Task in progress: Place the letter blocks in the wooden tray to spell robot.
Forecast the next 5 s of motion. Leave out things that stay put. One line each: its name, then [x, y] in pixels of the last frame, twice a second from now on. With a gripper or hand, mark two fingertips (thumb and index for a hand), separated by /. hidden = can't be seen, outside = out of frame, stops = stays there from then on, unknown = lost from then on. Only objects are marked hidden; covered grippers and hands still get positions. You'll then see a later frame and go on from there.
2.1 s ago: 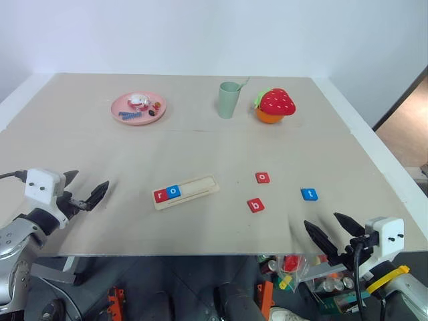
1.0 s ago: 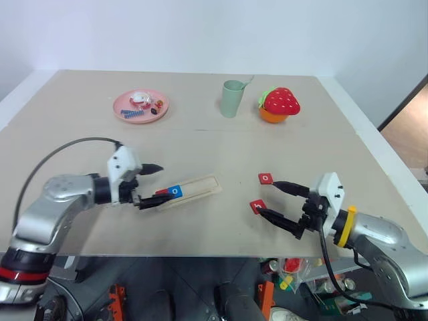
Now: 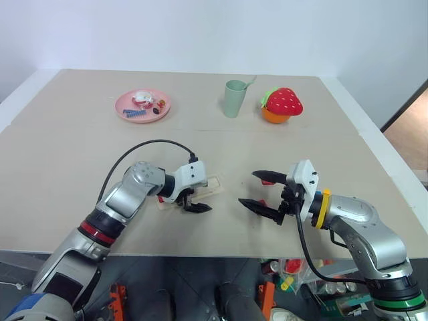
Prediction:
wooden tray: [191, 192] [192, 192] [199, 190] [209, 192] [207, 193] stops
red letter r block: [165, 195] [167, 192] [175, 179] [187, 179] [184, 181] stops
blue letter o block: [177, 192] [179, 190] [187, 183] [199, 184] [196, 185] stops
red letter b block: [260, 207] [261, 207] [265, 208] [265, 208] [265, 208] [265, 208] [264, 208] [265, 208] [263, 207] [268, 205] [288, 192]
left gripper: [207, 185]/[213, 209] [213, 192]/[215, 201] [215, 196]/[211, 205] [223, 200]/[219, 209] [226, 195]/[220, 210] [230, 184]/[221, 213] [217, 188]/[216, 221] [206, 184]/[217, 215] [201, 180]/[213, 212] [202, 181]/[213, 213] [205, 185]/[215, 218]
right gripper: [251, 173]/[238, 199] [254, 173]/[240, 199] [257, 177]/[243, 203] [259, 178]/[245, 204] [259, 179]/[246, 205] [261, 178]/[247, 204] [269, 178]/[255, 204] [272, 172]/[249, 191] [270, 190]/[242, 200] [277, 198]/[251, 202] [297, 190]/[278, 193]

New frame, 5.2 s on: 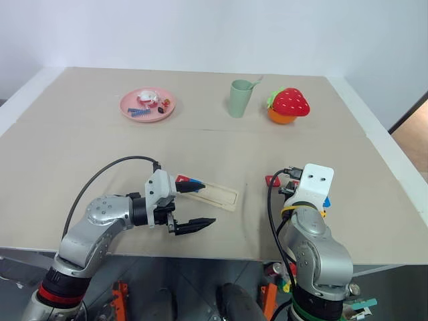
red letter b block: [296, 187] [297, 190] [290, 197] [285, 197] [280, 196] [279, 196] [279, 196] [277, 201] [271, 197] [265, 191] [221, 178]
left gripper: [206, 186]/[216, 219] [210, 189]/[220, 222] [211, 190]/[221, 223] [212, 189]/[221, 222] [213, 188]/[222, 221] [212, 187]/[223, 219] [211, 187]/[223, 219] [211, 187]/[223, 219] [209, 186]/[222, 218] [208, 185]/[220, 215] [182, 179]/[200, 202]
right gripper: [306, 187]/[289, 189] [306, 189]/[289, 192] [299, 195]/[282, 198] [296, 186]/[278, 196] [293, 174]/[275, 193] [284, 176]/[273, 200] [278, 185]/[272, 205] [276, 193]/[269, 211] [274, 192]/[266, 206] [271, 189]/[262, 198] [227, 175]/[219, 185]

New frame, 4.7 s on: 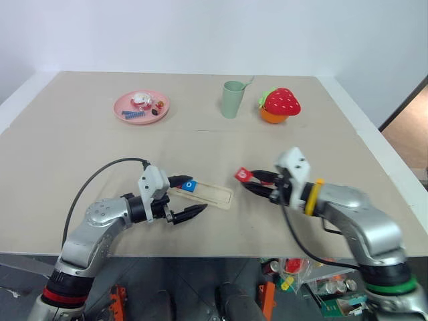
wooden tray: [200, 191] [201, 192] [201, 192] [201, 192] [202, 193] [206, 197] stops
red letter r block: [177, 182] [181, 181] stops
red letter b block: [243, 175] [207, 179] [205, 189] [205, 189] [206, 190] [207, 195] stops
left gripper: [193, 178]/[208, 205] [175, 180]/[194, 201] [175, 180]/[194, 201] [175, 182]/[193, 203] [175, 183]/[194, 204] [182, 183]/[198, 207] [190, 188]/[204, 215] [197, 192]/[210, 223] [200, 195]/[212, 227] [201, 198]/[213, 229] [201, 199]/[212, 232]
right gripper: [250, 173]/[241, 183] [212, 176]/[205, 187] [210, 184]/[203, 197] [210, 183]/[204, 195] [211, 181]/[203, 199] [222, 152]/[206, 172] [251, 158]/[233, 171] [273, 170]/[255, 176] [279, 175]/[261, 179] [281, 179]/[264, 181] [289, 165]/[267, 171]

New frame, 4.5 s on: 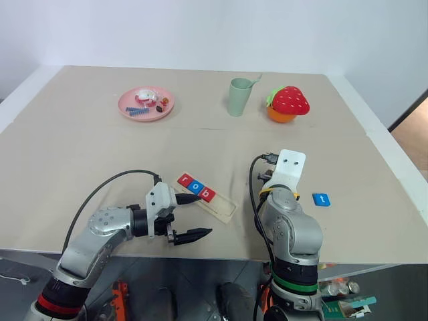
red letter o block: hidden hidden [271, 183] [270, 182] [270, 181] [270, 181] [267, 185] [263, 189] [232, 188] [219, 194] [215, 196]
left gripper: [201, 198]/[213, 229] [201, 199]/[212, 232] [201, 201]/[211, 234] [202, 198]/[213, 231] [201, 193]/[214, 225] [199, 191]/[213, 221] [201, 192]/[214, 222] [202, 193]/[215, 224] [194, 189]/[209, 218] [186, 188]/[202, 214] [185, 188]/[201, 213]
right gripper: [281, 179]/[264, 181] [289, 165]/[267, 171] [298, 151]/[270, 160] [287, 161]/[268, 178] [279, 168]/[265, 189] [275, 173]/[262, 192] [271, 178]/[260, 193] [268, 184]/[257, 194] [237, 183]/[226, 193] [222, 188]/[213, 200] [218, 191]/[209, 202]

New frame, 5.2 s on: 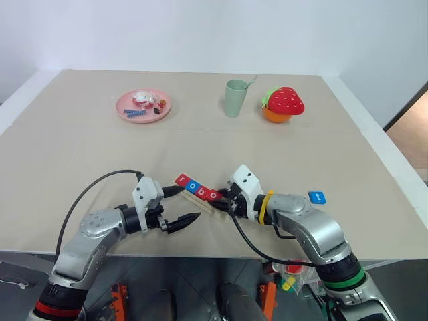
blue letter t block: [317, 197] [317, 197] [317, 197] hidden hidden [317, 198] [312, 194] [293, 182] [272, 177] stops
left gripper: [185, 188]/[201, 213] [186, 188]/[201, 214] [187, 188]/[202, 214] [190, 189]/[204, 217] [195, 190]/[208, 220] [201, 190]/[212, 222] [203, 191]/[215, 222] [201, 188]/[214, 218] [198, 182]/[212, 212] [200, 184]/[213, 215] [202, 186]/[214, 217]
right gripper: [217, 191]/[207, 202] [216, 191]/[207, 202] [215, 191]/[206, 203] [232, 173]/[216, 187] [280, 168]/[255, 179] [320, 182]/[296, 186] [319, 188]/[300, 192] [301, 180]/[284, 184] [282, 175]/[266, 179] [291, 171]/[272, 180] [299, 168]/[277, 180]

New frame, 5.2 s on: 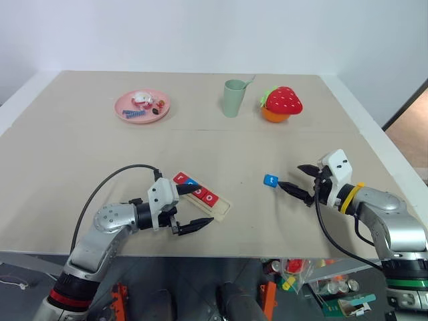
red letter r block: [181, 179] [182, 179] [182, 179] [182, 179] [181, 179] [182, 179] [182, 179] [181, 179] [180, 180] [177, 193] [177, 196]
blue letter o block: [191, 185] [191, 185] [191, 185] [191, 185] [191, 185] [192, 185] [191, 185] [191, 185] [190, 186] [189, 195] [190, 197]
blue letter t block: [271, 181] [271, 181] [272, 181] [267, 184] [261, 189] [237, 198] [227, 205] [224, 206] [223, 205] [227, 201] [229, 200]
left gripper: [202, 187]/[214, 218] [201, 188]/[214, 219] [200, 189]/[213, 220] [200, 189]/[213, 220] [200, 190]/[213, 221] [193, 185]/[207, 214] [190, 184]/[205, 212] [190, 185]/[206, 212] stops
right gripper: [297, 167]/[278, 183] [283, 170]/[268, 188] [275, 172]/[262, 190] [271, 179]/[258, 196] [265, 185]/[255, 195] [242, 194]/[233, 204] [231, 200]/[223, 211] [228, 200]/[219, 211] [227, 199]/[218, 210] [229, 194]/[213, 213] [243, 186]/[227, 202]
human hand on the left: outside [3, 190]/[8, 186] [1, 202]/[4, 196] outside outside outside outside outside outside outside outside

